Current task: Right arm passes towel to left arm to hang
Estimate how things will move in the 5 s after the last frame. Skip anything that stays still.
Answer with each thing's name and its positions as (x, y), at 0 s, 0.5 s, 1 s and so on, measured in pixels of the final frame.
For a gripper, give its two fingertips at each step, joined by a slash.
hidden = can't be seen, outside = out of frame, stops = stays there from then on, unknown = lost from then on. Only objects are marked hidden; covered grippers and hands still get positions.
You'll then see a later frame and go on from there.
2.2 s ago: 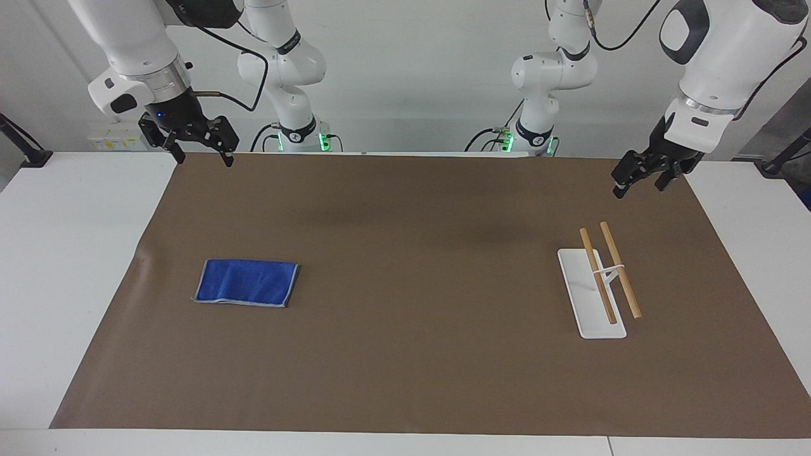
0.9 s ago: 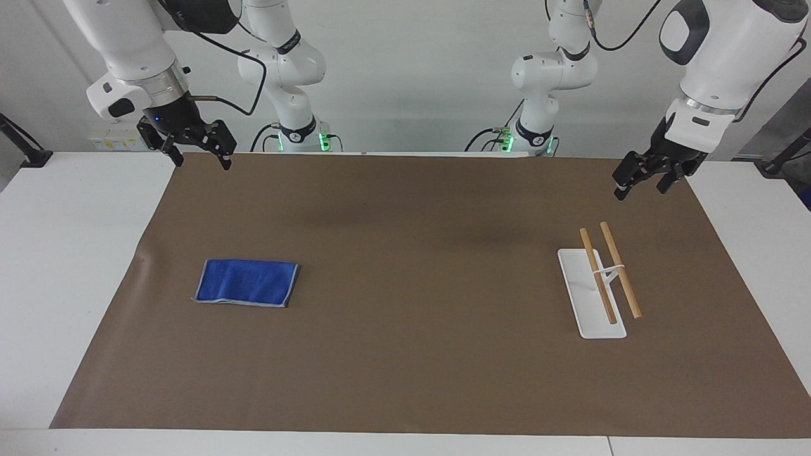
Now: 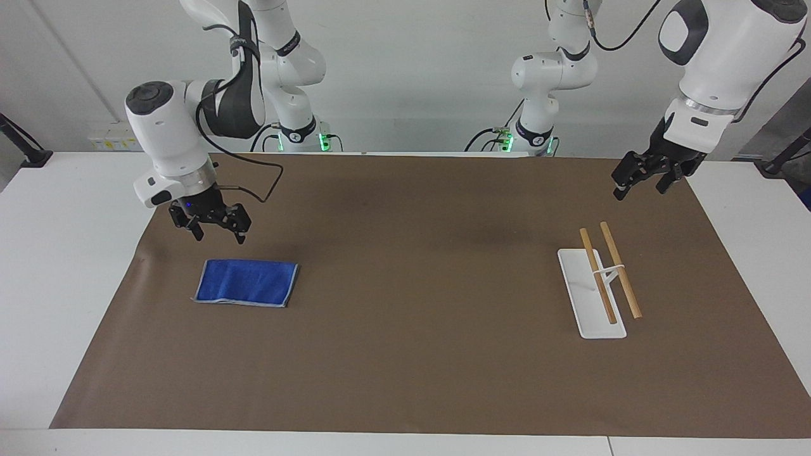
blue towel: (247, 282) (247, 282) (247, 282) (247, 282) (247, 283) (246, 284) (246, 286) (261, 284) (286, 267) (317, 242) (361, 236)
robot's left gripper: (620, 196)/(659, 190) (620, 196)/(659, 190) (619, 197)/(658, 190) (619, 197)/(658, 190) (618, 197)/(657, 190) (618, 197)/(657, 191) (617, 197)/(656, 191) (610, 197)/(650, 191) (596, 195)/(635, 190) (570, 198)/(601, 194) (534, 189)/(554, 187)
robot's right gripper: (201, 236)/(240, 239) (213, 267)/(249, 271) (224, 277)/(259, 279) (230, 279)/(264, 282) (232, 280)/(265, 282) (238, 282)/(259, 284) (248, 284)/(250, 284) (253, 282)/(255, 282) (277, 264)/(279, 264) (307, 233)/(309, 232) (345, 230)/(347, 229)

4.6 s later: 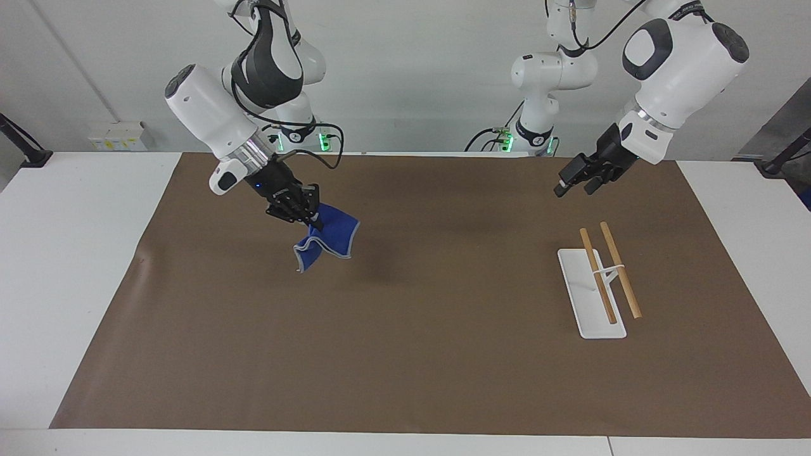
blue towel: (327, 234) (375, 237) (399, 238) (422, 231) (434, 226) (433, 225) (432, 224) (441, 238) (493, 259) (562, 276) (605, 281)
robot's left gripper: (560, 194)/(588, 192) (510, 188)/(528, 186) (462, 196)/(476, 196) (434, 223)/(448, 220) (440, 224)/(451, 222) (446, 233)/(452, 231) (448, 233)/(448, 233) (459, 238)/(459, 238) (498, 255)/(498, 255) (577, 276)/(576, 275) (631, 280)/(631, 280)
robot's right gripper: (317, 230)/(319, 230) (364, 233)/(365, 232) (399, 233)/(401, 232) (423, 221)/(425, 220) (425, 219)/(427, 219) (426, 220)/(428, 219) (426, 220)/(427, 219) (422, 222)/(428, 220) (386, 226)/(413, 217) (311, 206)/(347, 200) (251, 176)/(293, 176)

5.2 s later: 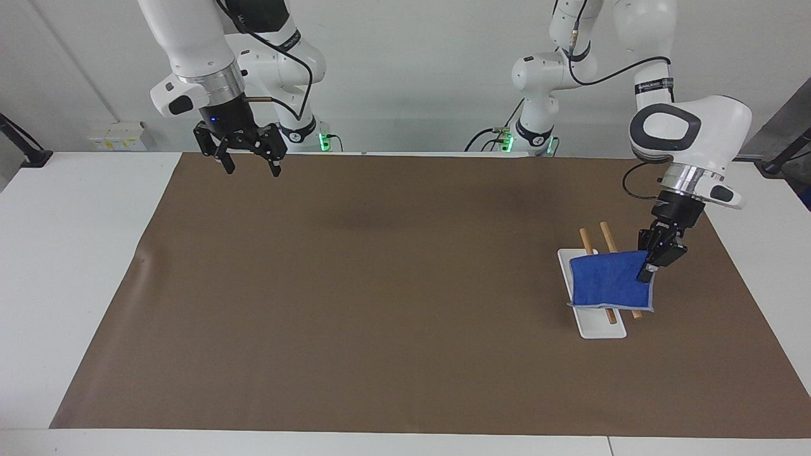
robot's left gripper: (644, 280)/(644, 280) (655, 278)/(655, 277) (652, 271)/(651, 270) (644, 268)/(643, 267) (636, 265)/(636, 265) (647, 267)/(631, 255) (663, 266)/(643, 253) (668, 257)/(657, 242) (672, 238)/(677, 221) (625, 214)/(647, 201) (606, 191)/(637, 185)
robot's right gripper: (231, 171)/(274, 174) (207, 164)/(251, 170) stops

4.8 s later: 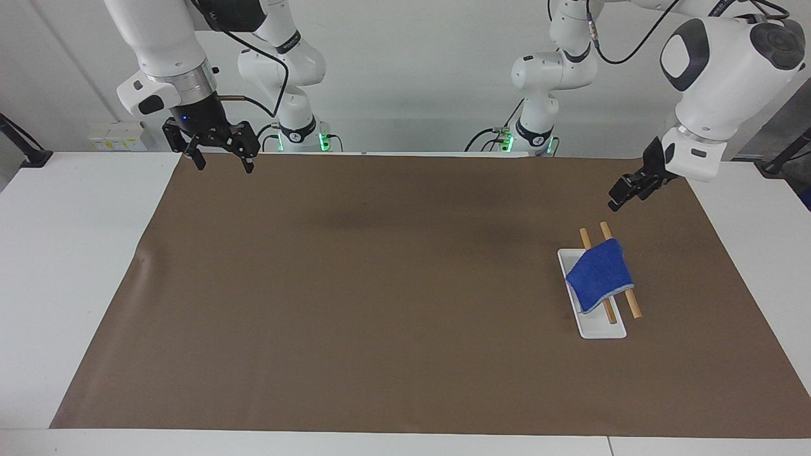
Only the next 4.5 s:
robot's left gripper: (603, 200)/(632, 192) (613, 181)/(647, 177) (617, 178)/(655, 175) (614, 196)/(653, 191) (612, 199)/(651, 192) (611, 199)/(651, 191) (610, 194)/(649, 186) stops

